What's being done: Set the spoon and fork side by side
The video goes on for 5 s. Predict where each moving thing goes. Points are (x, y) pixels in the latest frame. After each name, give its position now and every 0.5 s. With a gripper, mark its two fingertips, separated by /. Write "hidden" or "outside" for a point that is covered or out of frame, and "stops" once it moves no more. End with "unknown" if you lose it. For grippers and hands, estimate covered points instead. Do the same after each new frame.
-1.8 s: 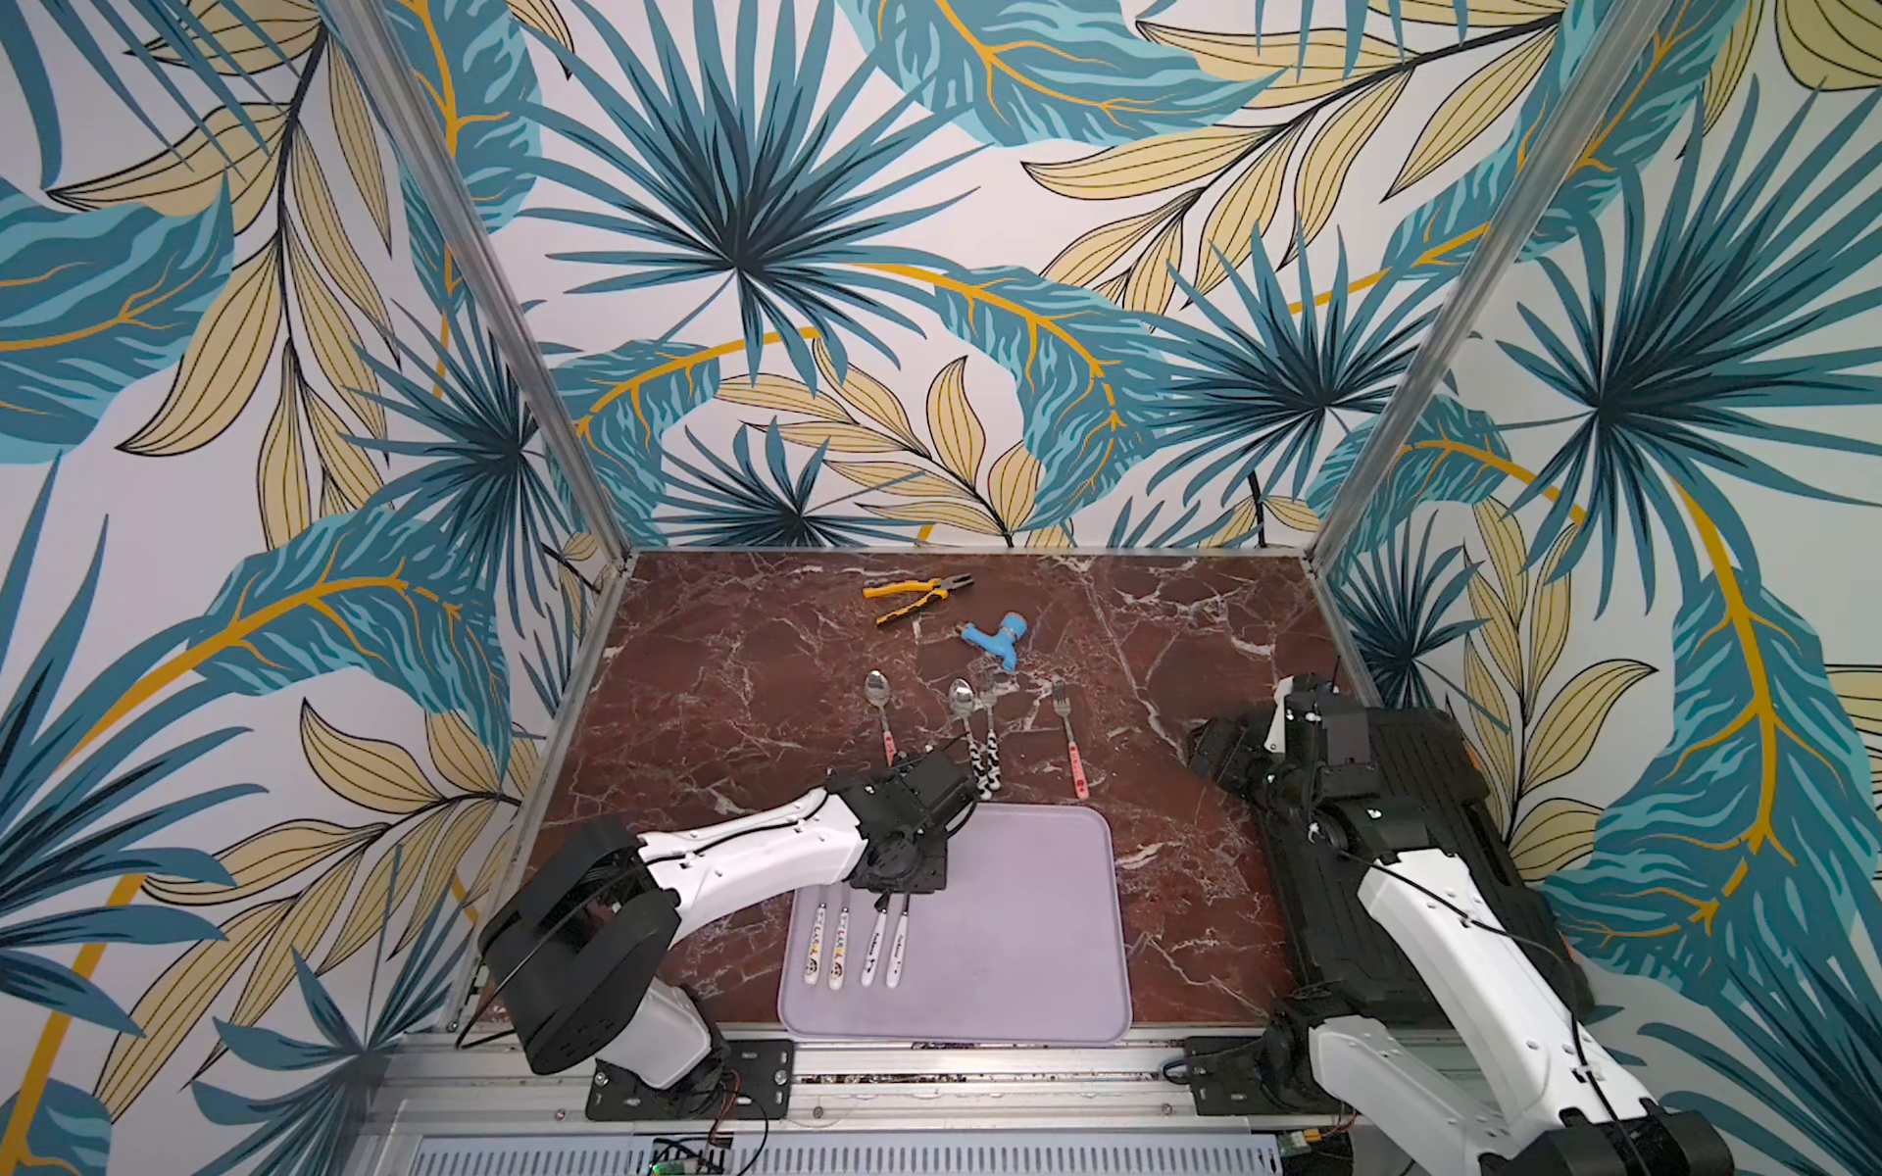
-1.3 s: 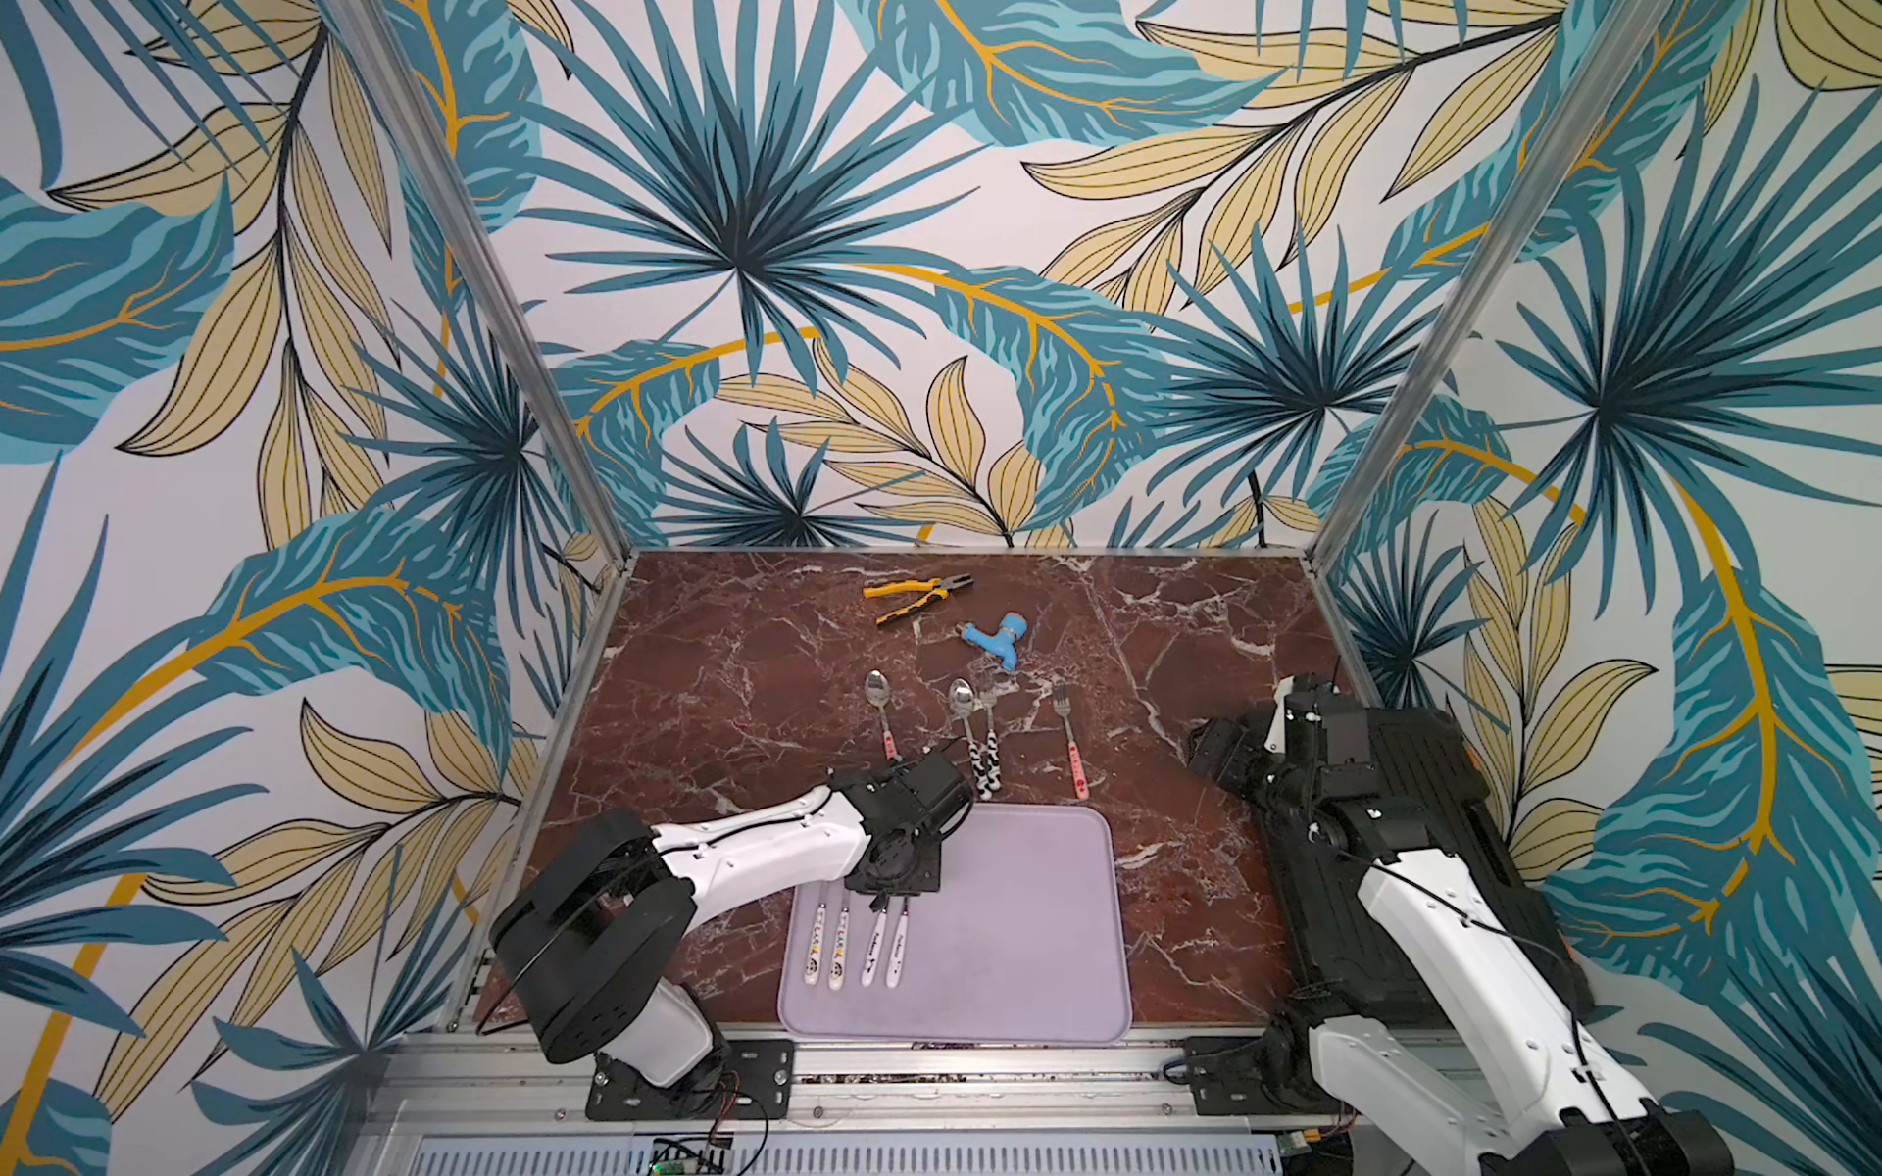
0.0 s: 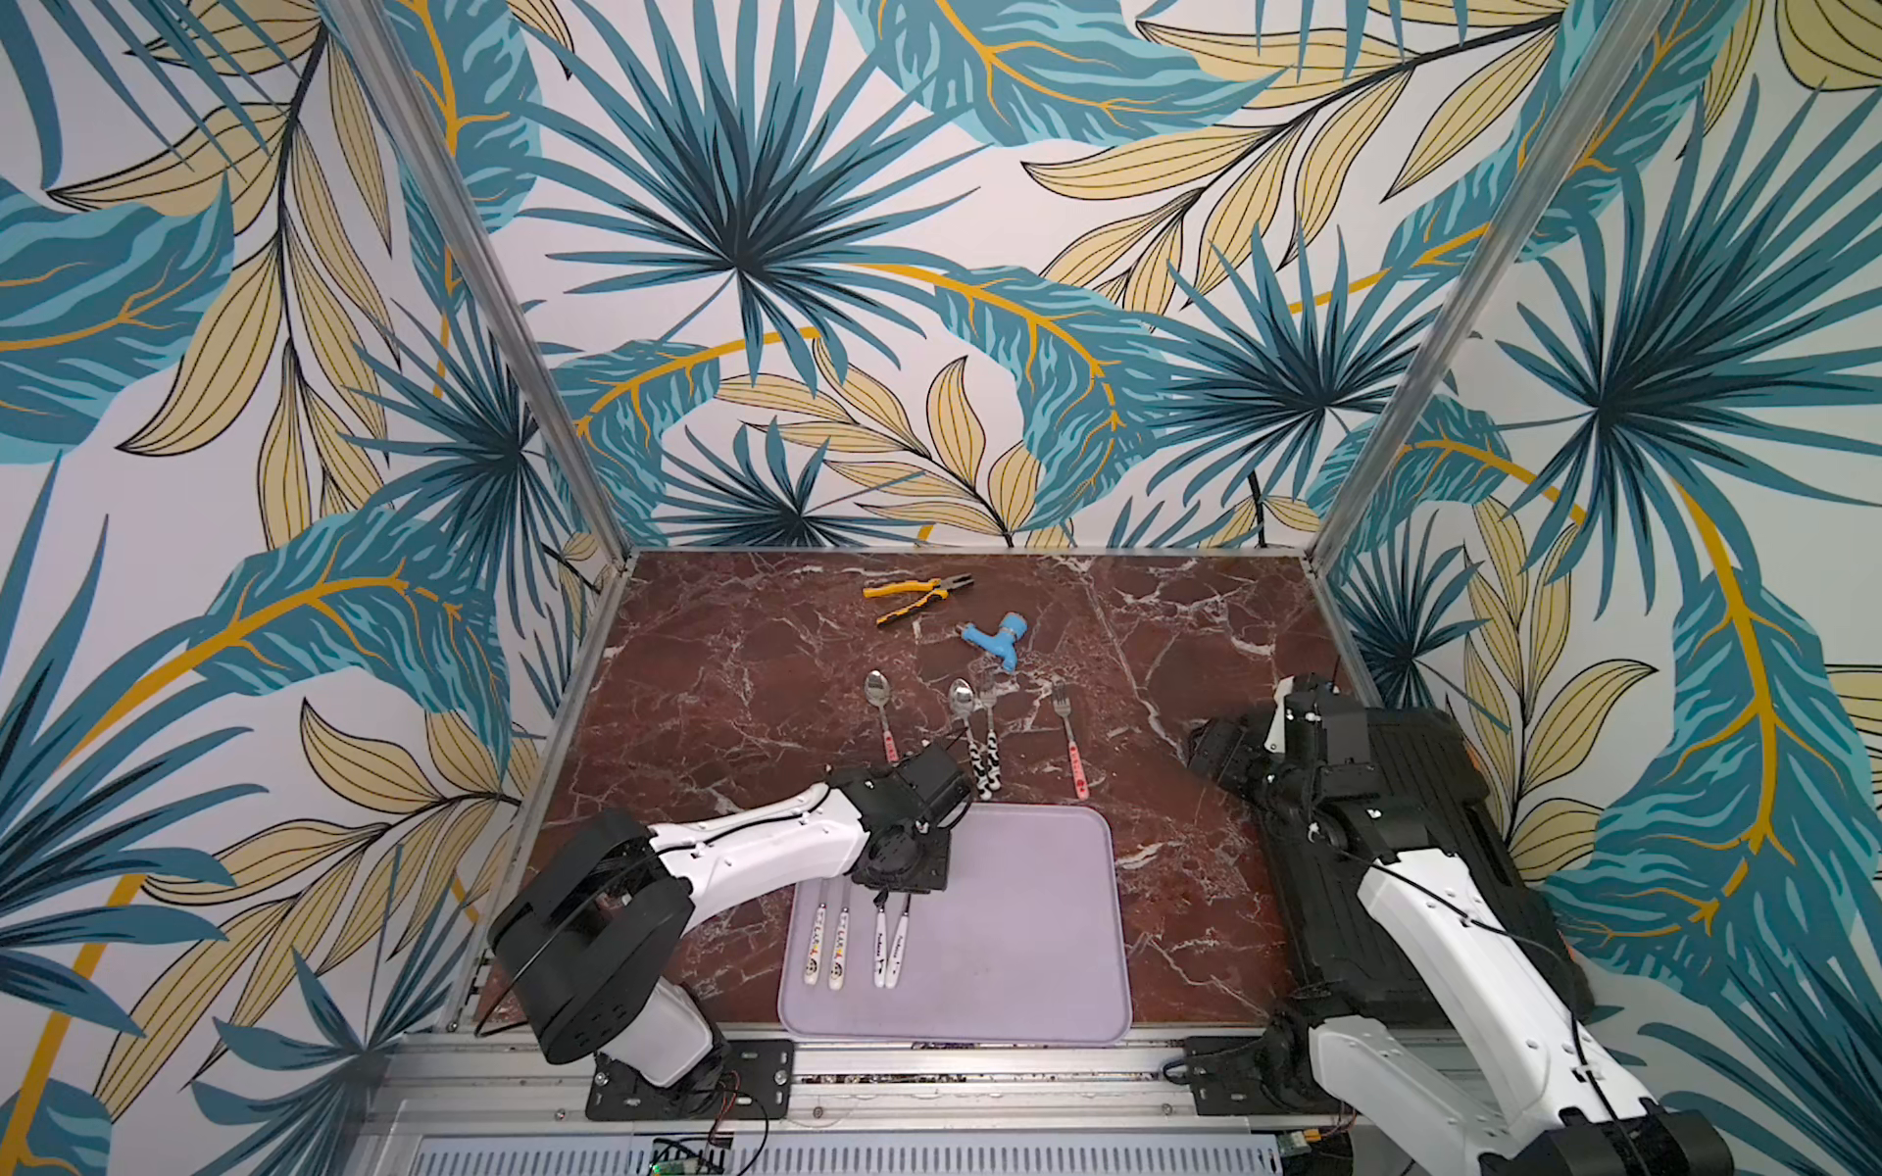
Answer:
pink-handled spoon: (885, 726) (885, 726) (885, 726) (885, 726) (885, 726) (886, 729) (888, 732) (903, 725) (930, 738) (962, 813) (978, 877)
left gripper: (876, 903)/(897, 906) (882, 906)/(903, 908) (888, 874)/(911, 877) (895, 834)/(921, 837) (892, 762)/(921, 765) (886, 743)/(911, 745) (880, 747)/(898, 747) (892, 744)/(910, 744) (917, 764)/(935, 764) (947, 846)/(965, 849) (962, 912)/(980, 915)

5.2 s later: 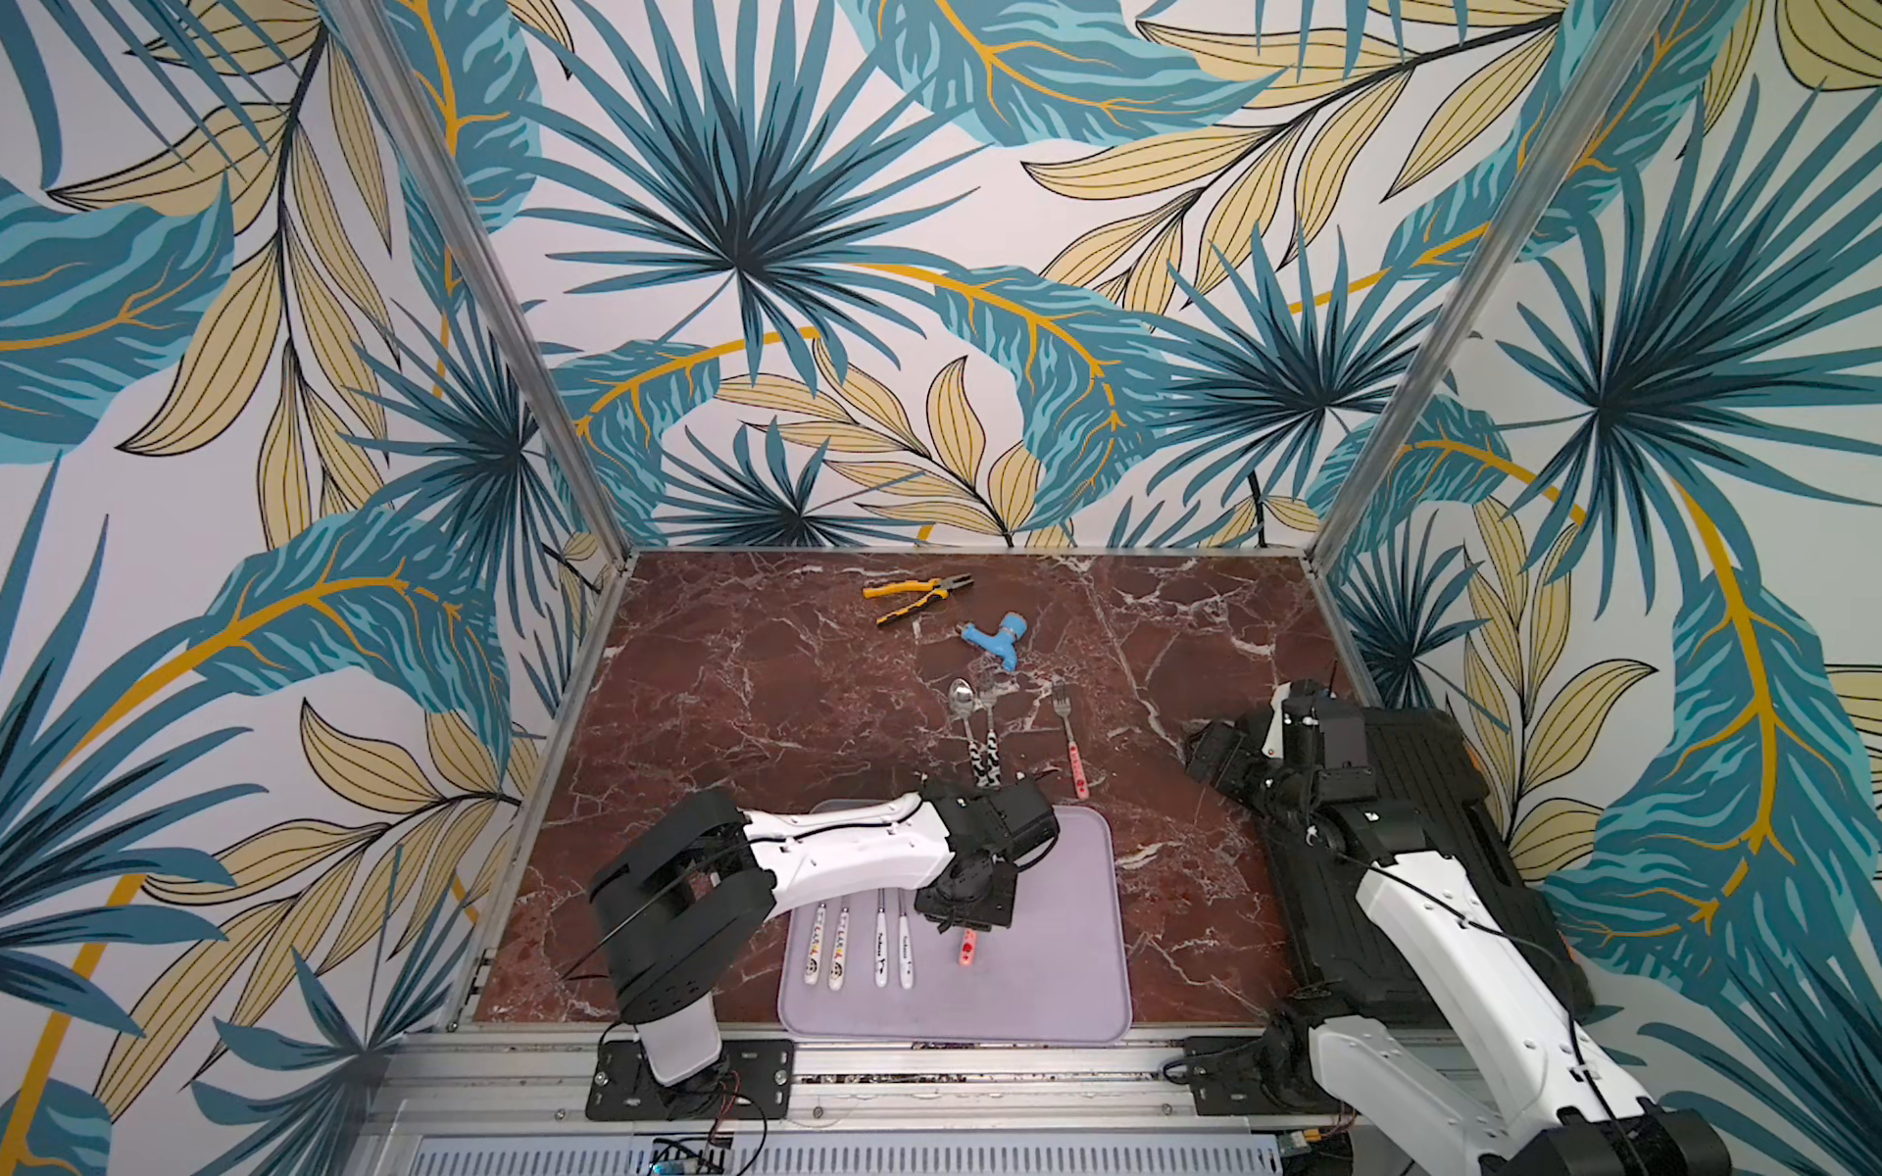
pink-handled fork: (1070, 744) (1070, 744) (1070, 744) (1070, 744) (1070, 744) (1073, 744) (1069, 744) (1060, 741) (1047, 709) (974, 788) (949, 851)
left gripper: (959, 926)/(976, 929) (954, 931)/(972, 933) (946, 936)/(969, 939) (960, 889)/(985, 892) (1016, 811)/(1045, 814) (1057, 776)/(1084, 777) (1050, 773)/(1069, 776) (1035, 771)/(1053, 774) (1023, 741)/(1041, 744) (947, 829)/(965, 832) (920, 898)/(938, 900)

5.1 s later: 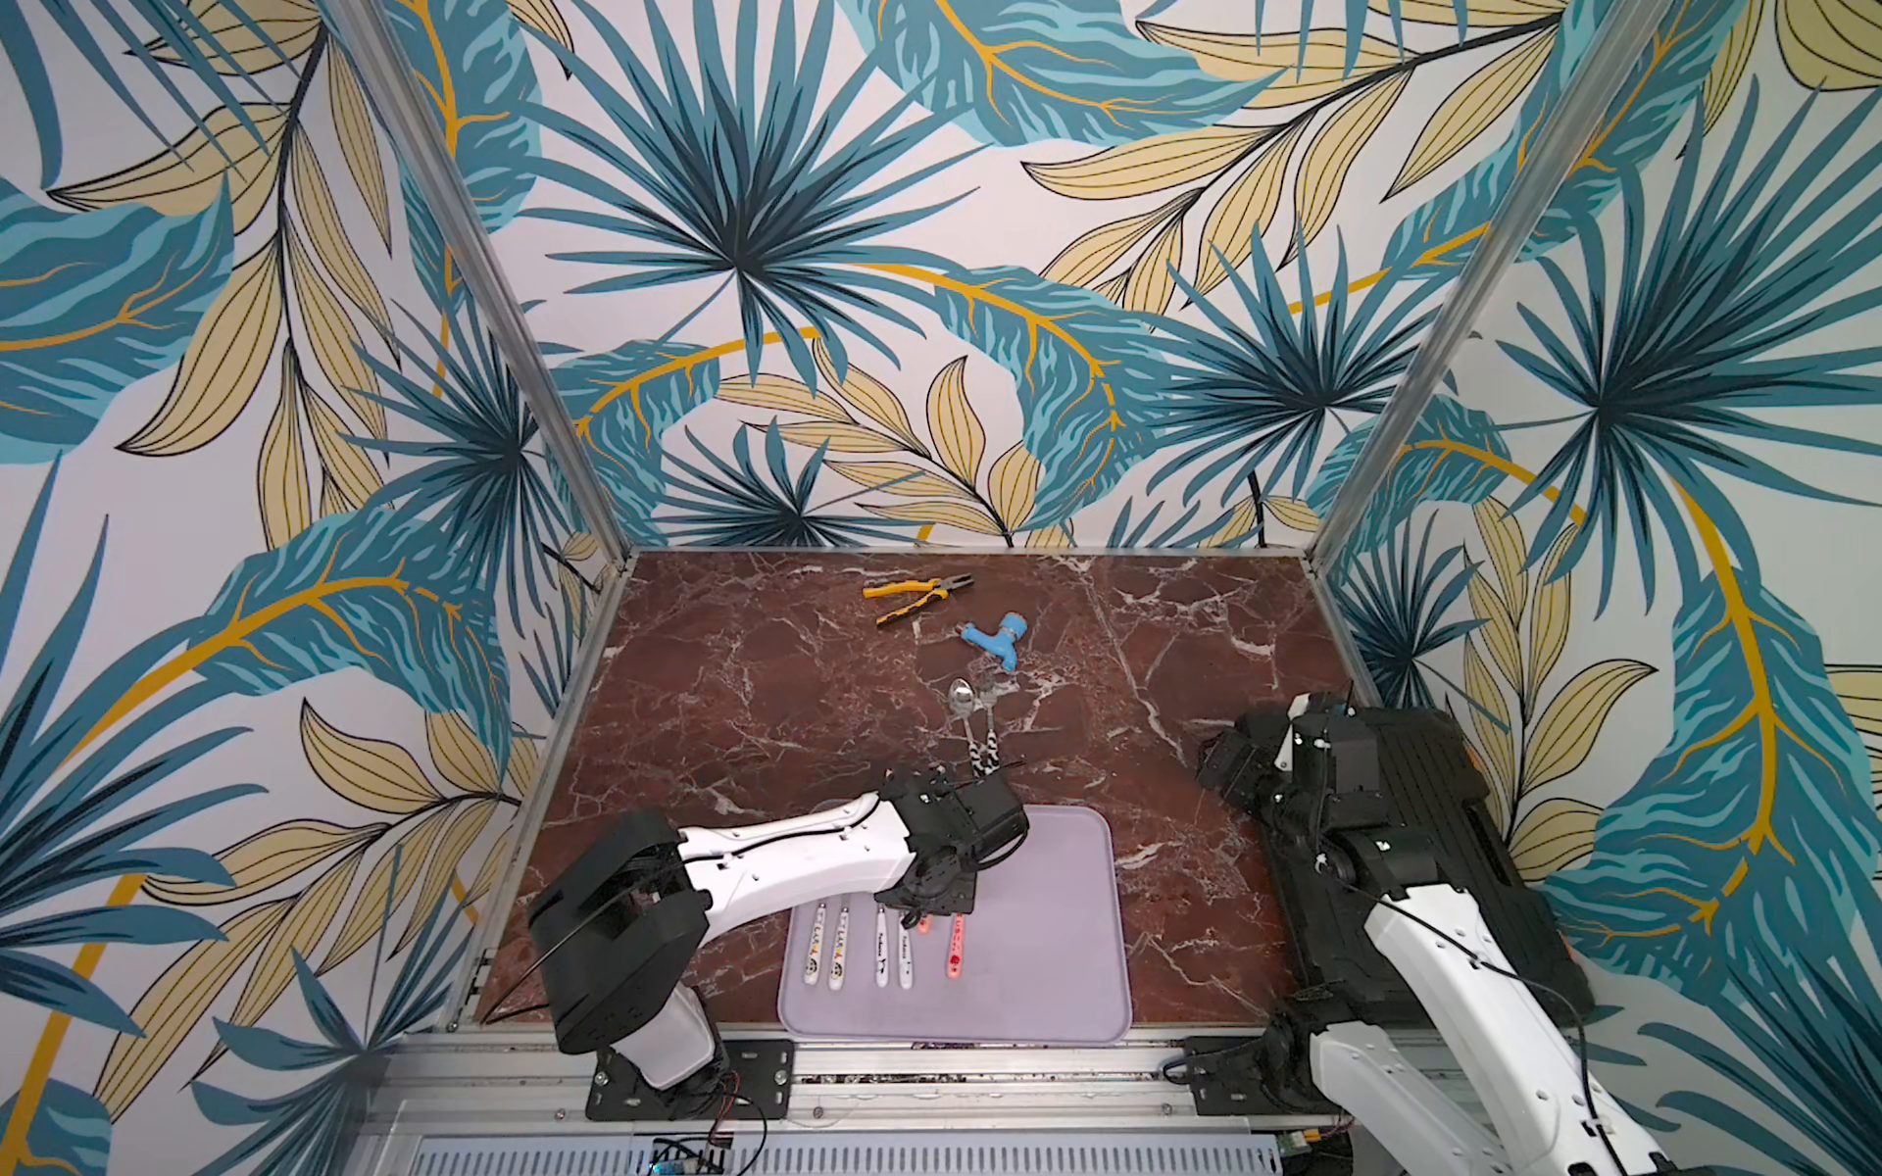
pink-handled fork: (944, 864) (953, 879) (947, 888) (949, 889) (938, 883) (953, 891) (947, 903) stops
left gripper: (914, 911)/(932, 914) (926, 926)/(944, 929) (917, 932)/(935, 938) (927, 936)/(945, 939) (909, 928)/(927, 934) (926, 938)/(944, 944) (926, 950)/(947, 953) (917, 941)/(941, 944) (942, 918)/(966, 921) stops

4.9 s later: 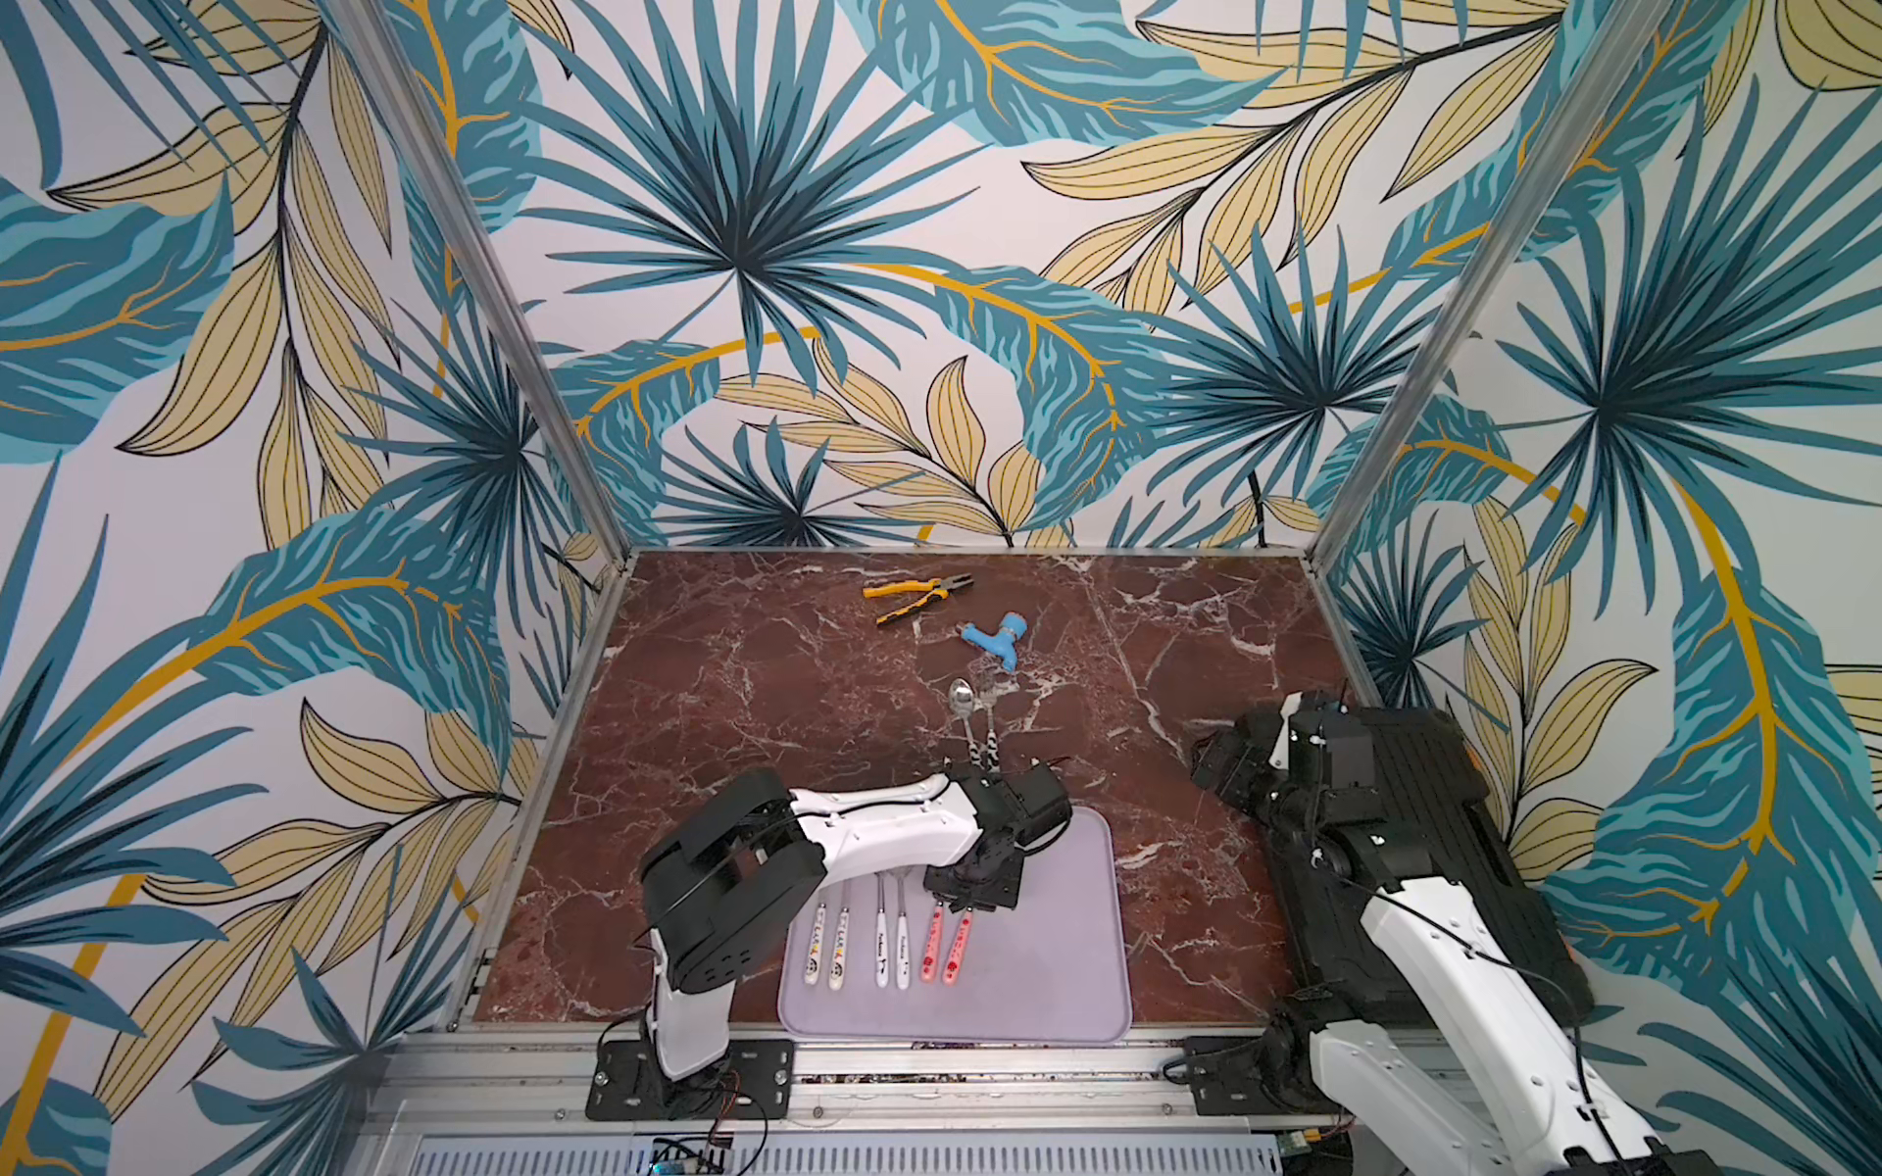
fork with black-and-white handle: (991, 741) (991, 741) (991, 741) (991, 741) (991, 741) (991, 741) (1000, 738) (1005, 786) (1010, 834) (1015, 882) (1010, 890)
left gripper: (950, 906)/(973, 908) (944, 903)/(968, 906) (941, 897)/(965, 900) (950, 844)/(976, 847) (965, 767)/(991, 770) (985, 747)/(1009, 750) (991, 744)/(1009, 747) (993, 802)/(1011, 805) (995, 859)/(1013, 862) (997, 917)/(1015, 920) (995, 926)/(1012, 929)

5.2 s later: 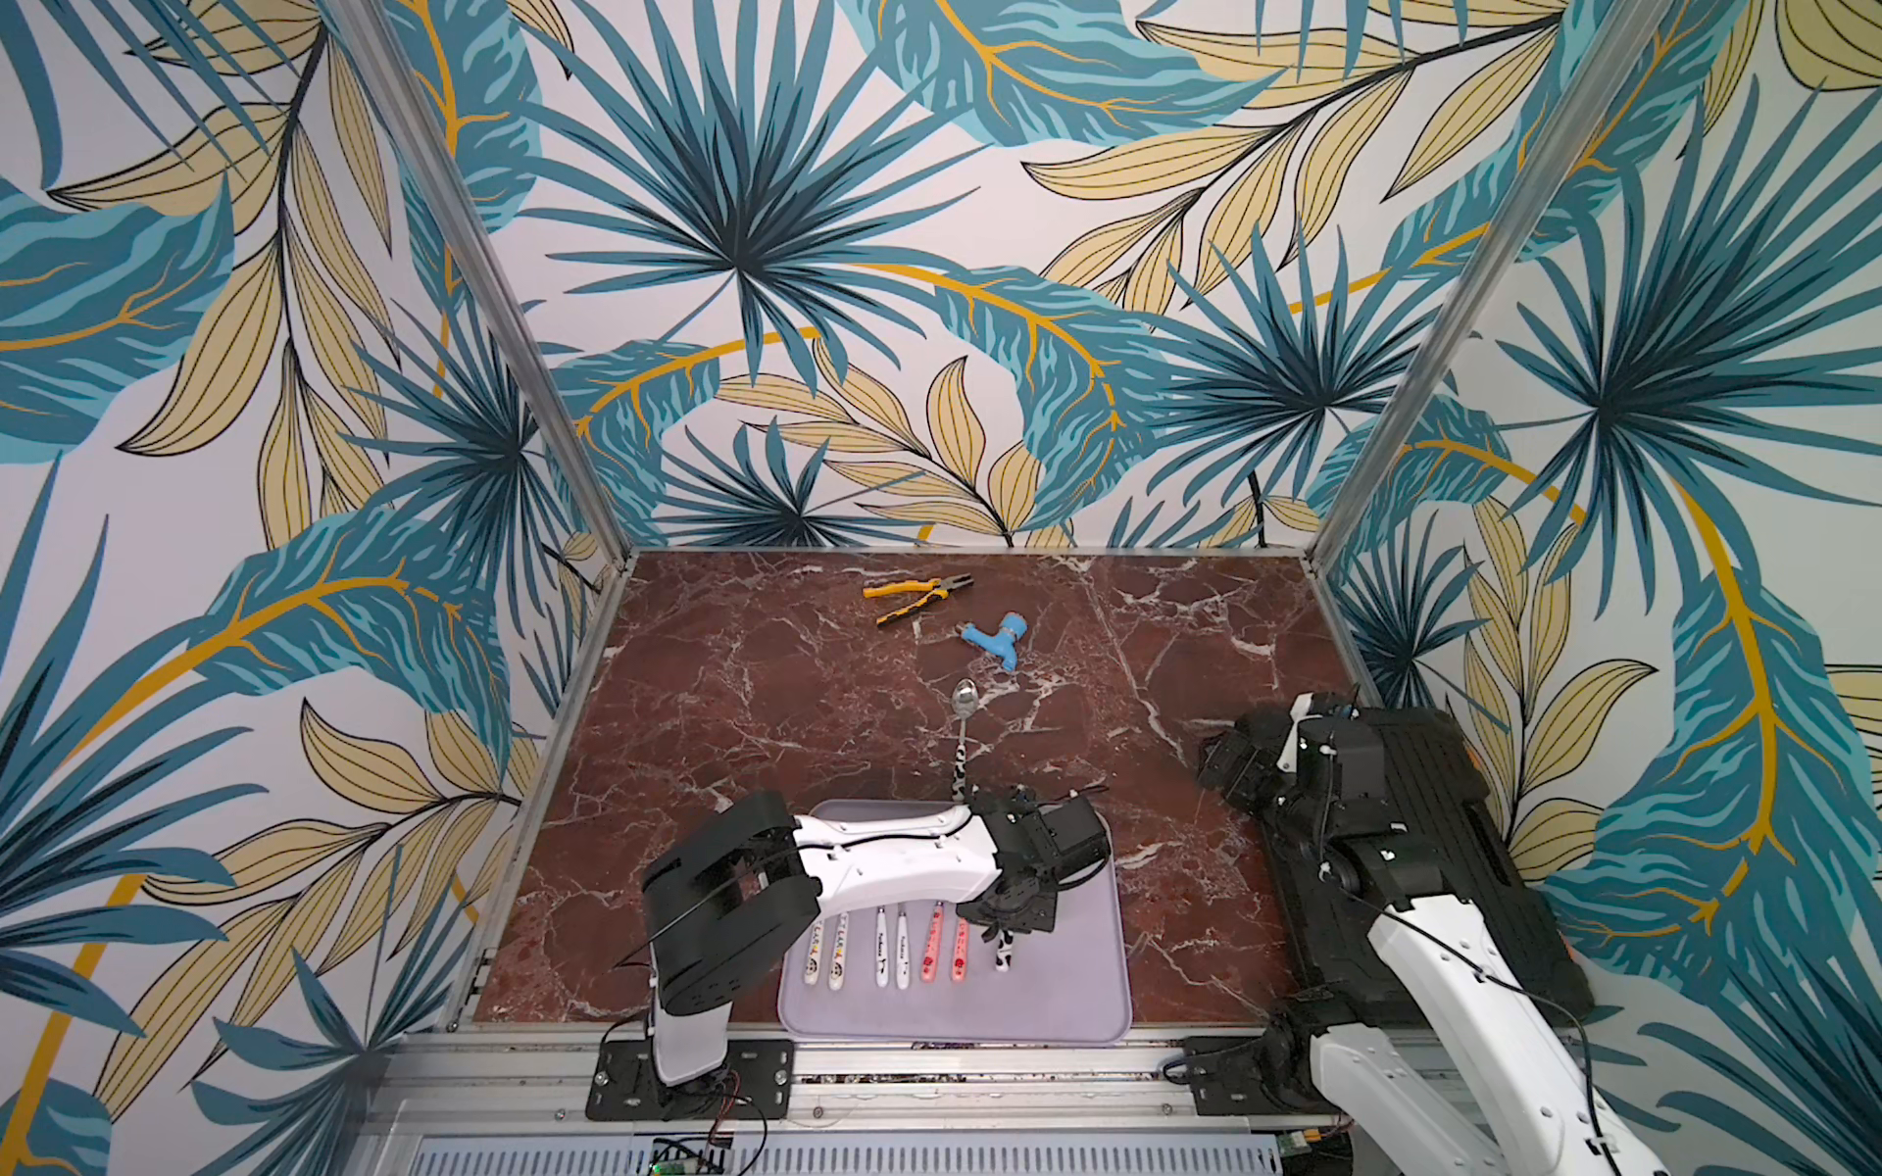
spoon with black-and-white handle: (962, 741) (962, 741) (962, 741) (962, 741) (959, 741) (959, 741) (973, 723) (1010, 800) (1047, 876) (1040, 889) (1037, 891)
left gripper: (994, 929)/(1012, 932) (977, 876)/(999, 879) (961, 823)/(986, 826) (944, 770)/(973, 773) (941, 770)/(968, 773) (947, 770)/(965, 773) (959, 756)/(976, 759) (994, 844)/(1012, 847) (1029, 932)/(1047, 935) (1022, 944)/(1040, 947) (1019, 945)/(1037, 948)

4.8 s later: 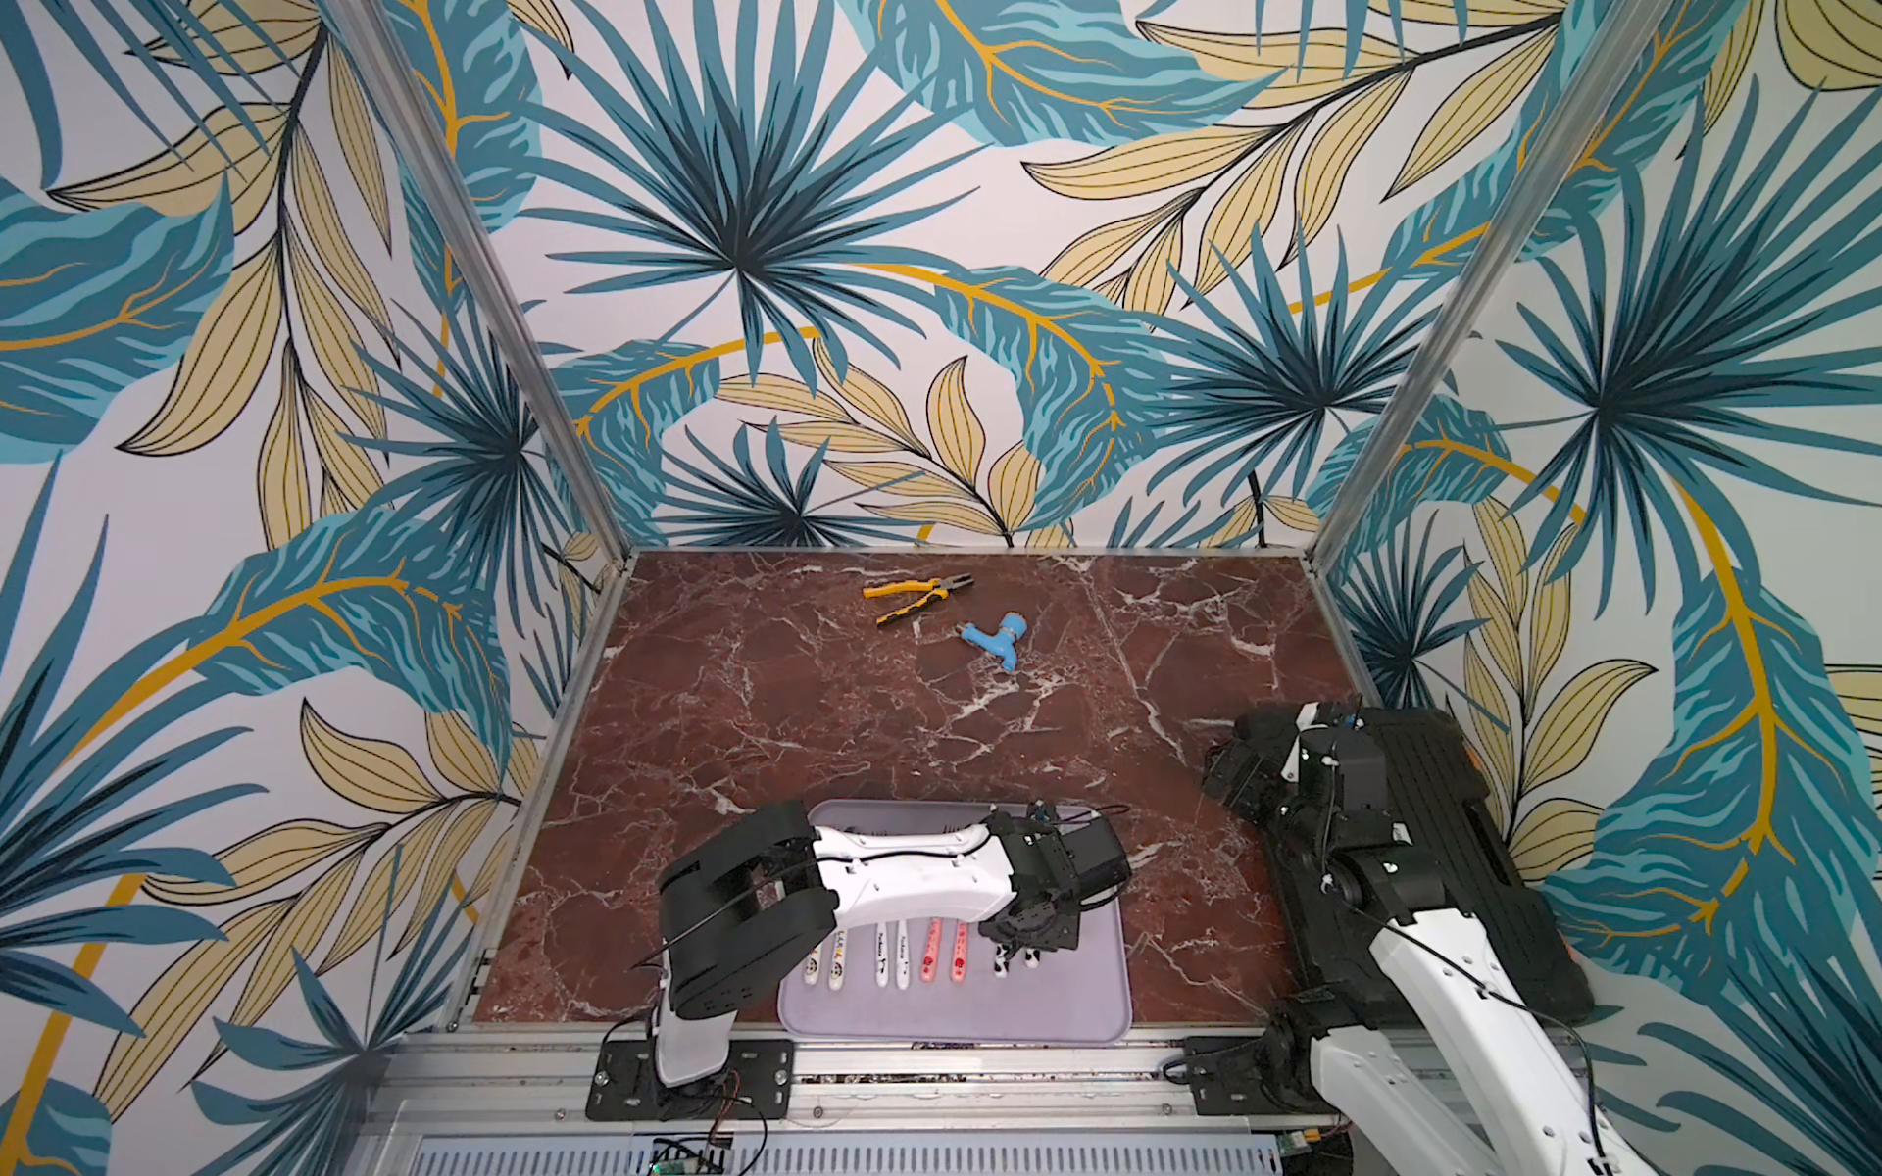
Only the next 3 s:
left gripper: (1020, 944)/(1038, 947) (1017, 947)/(1035, 950) (1015, 947)/(1038, 950) (1006, 906)/(1032, 908) (832, 785)/(888, 794) (766, 759)/(832, 763) (700, 732)/(776, 732)
right gripper: (1209, 750)/(1217, 785) (1209, 750)/(1217, 785) (1209, 750)/(1217, 785) (1209, 750)/(1217, 785) (1214, 747)/(1232, 782) (1210, 736)/(1259, 754) (1206, 726)/(1285, 726)

